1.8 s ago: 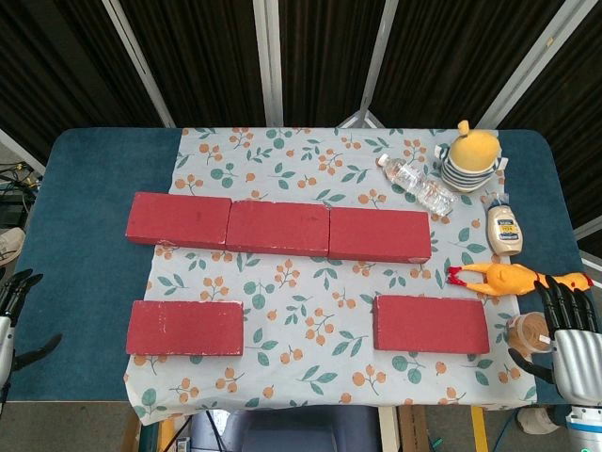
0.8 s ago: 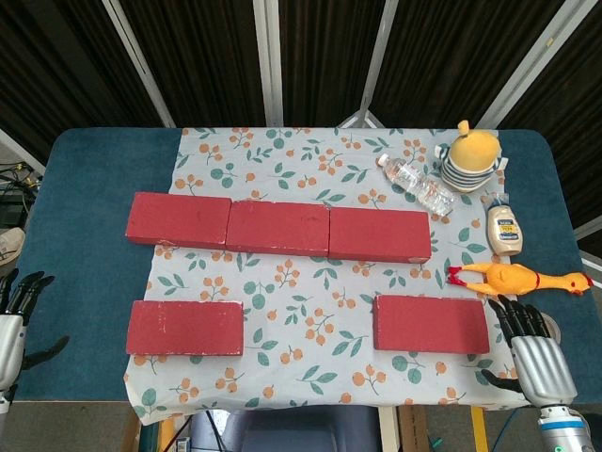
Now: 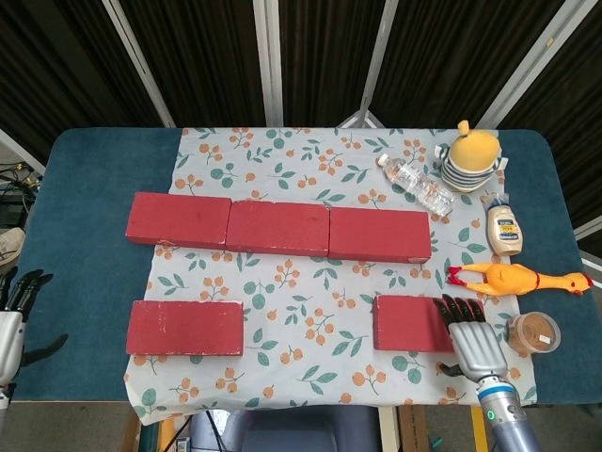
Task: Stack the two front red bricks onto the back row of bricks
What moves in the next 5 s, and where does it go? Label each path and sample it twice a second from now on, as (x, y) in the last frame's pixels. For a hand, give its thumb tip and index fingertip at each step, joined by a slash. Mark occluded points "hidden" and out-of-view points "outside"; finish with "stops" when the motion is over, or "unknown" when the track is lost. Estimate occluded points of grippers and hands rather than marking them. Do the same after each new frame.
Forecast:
red brick: (431, 324) (431, 324) (430, 323) (429, 320) (424, 303) (409, 264) (373, 234) (347, 222) (338, 225) stops
left robot hand: (67, 334)/(53, 274) (66, 332)/(52, 273) (66, 331)/(52, 272) (67, 331)/(53, 273) (67, 329)/(53, 271) (66, 320)/(53, 264) (65, 316)/(51, 259) (64, 314)/(51, 257) (64, 314)/(50, 258) stops
right robot hand: (440, 366)/(434, 299) (431, 358)/(424, 292) (425, 351)/(416, 288) (423, 349)/(412, 288) (417, 333)/(405, 272) (400, 294)/(389, 231) (364, 260)/(356, 199) (339, 245)/(332, 188) (332, 247)/(323, 191) stops

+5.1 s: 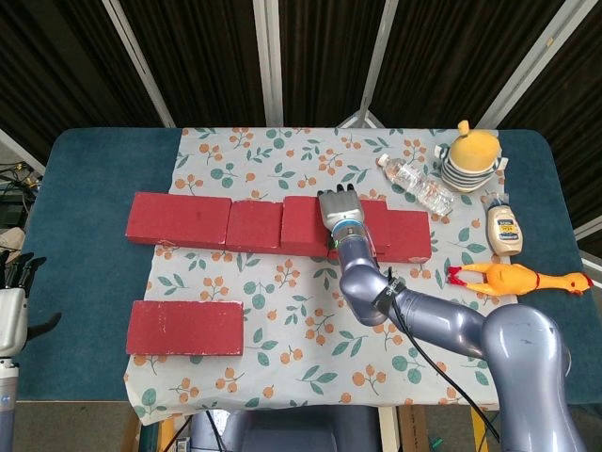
left robot hand: (60, 314)/(46, 258) (59, 314)/(44, 258) (58, 313)/(43, 258) (57, 313)/(42, 259) (56, 313)/(40, 260) (56, 314)/(41, 260) (60, 318)/(46, 263) (77, 319)/(59, 257) (103, 320)/(92, 254) (155, 347)/(172, 281) (172, 353)/(191, 290)
right robot hand: (329, 248)/(319, 192) (330, 247)/(320, 190) (329, 247)/(319, 191) (327, 248)/(318, 190) (326, 248)/(316, 189) (337, 251)/(330, 187) (410, 260)/(418, 187) (469, 305)/(487, 233) (494, 337)/(519, 270) (501, 339)/(528, 272) (500, 339)/(526, 273)

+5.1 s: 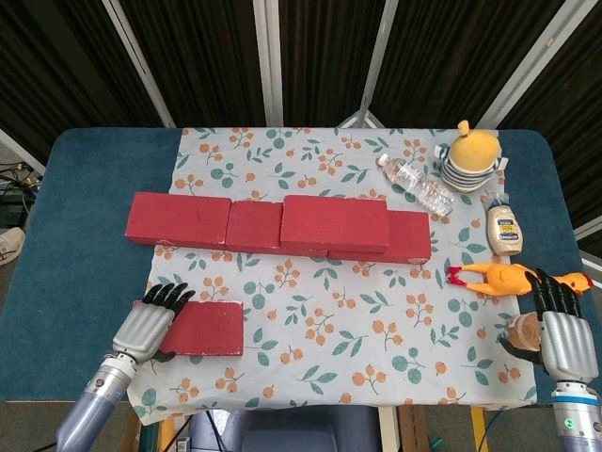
red brick: (185, 328) (186, 328) (186, 328) (186, 328) (186, 326) (187, 319) (191, 304) (200, 257) (199, 211) (211, 205) (221, 207)
left robot hand: (175, 354)/(195, 292) (182, 362)/(204, 299) (186, 361)/(208, 299) (182, 361)/(204, 299) (178, 355)/(198, 295) (175, 346)/(195, 286) (178, 329)/(200, 273) (185, 283)/(208, 225) (188, 237)/(206, 180) (199, 230)/(219, 174) (210, 232)/(228, 177)
right robot hand: (499, 339)/(526, 273) (501, 338)/(528, 272) (501, 338)/(529, 272) (503, 339)/(530, 273) (503, 339)/(530, 273) (503, 339)/(529, 273) (504, 338)/(530, 273) (509, 336)/(537, 272) (511, 334)/(540, 271) stops

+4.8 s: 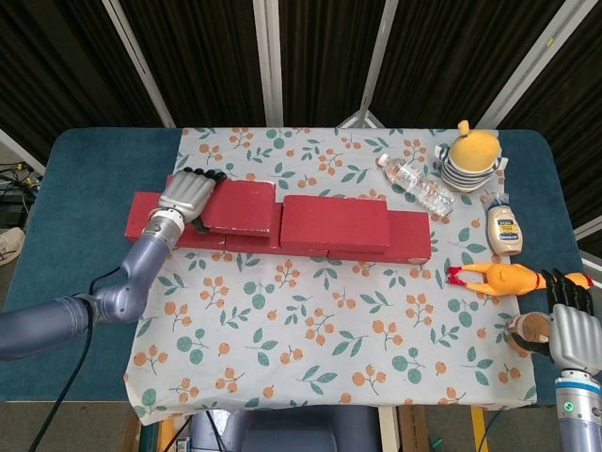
red brick: (219, 205) (224, 209) (229, 212) (231, 215) stops
left robot hand: (208, 231)/(226, 175) (214, 233)/(232, 179) (218, 236)/(236, 183) (221, 238)/(239, 186) (221, 239)/(239, 186) (222, 239)/(240, 187) (223, 240)/(241, 188) (223, 240)/(241, 188) (223, 240)/(241, 186) (223, 241)/(242, 185) (221, 237)/(239, 179)

